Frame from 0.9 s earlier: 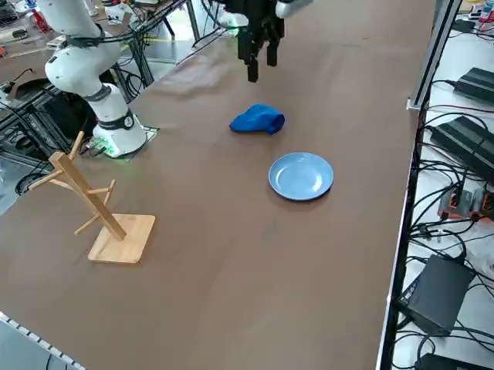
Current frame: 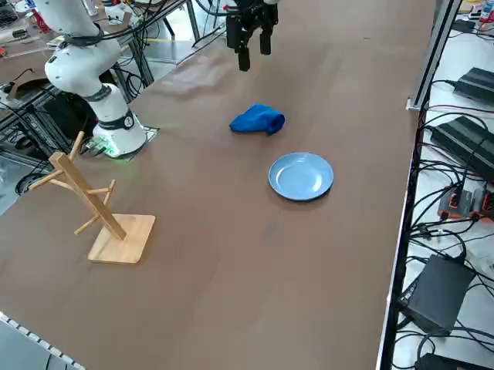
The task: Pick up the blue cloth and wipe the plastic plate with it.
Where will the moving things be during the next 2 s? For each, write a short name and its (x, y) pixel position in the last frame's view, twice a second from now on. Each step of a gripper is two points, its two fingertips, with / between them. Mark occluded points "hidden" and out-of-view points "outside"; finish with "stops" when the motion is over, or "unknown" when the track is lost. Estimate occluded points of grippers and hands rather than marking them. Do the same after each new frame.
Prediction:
gripper: (244, 70)/(266, 55) (245, 58)/(267, 42) (239, 44)/(263, 29) (237, 41)/(260, 26) (236, 42)/(259, 27)

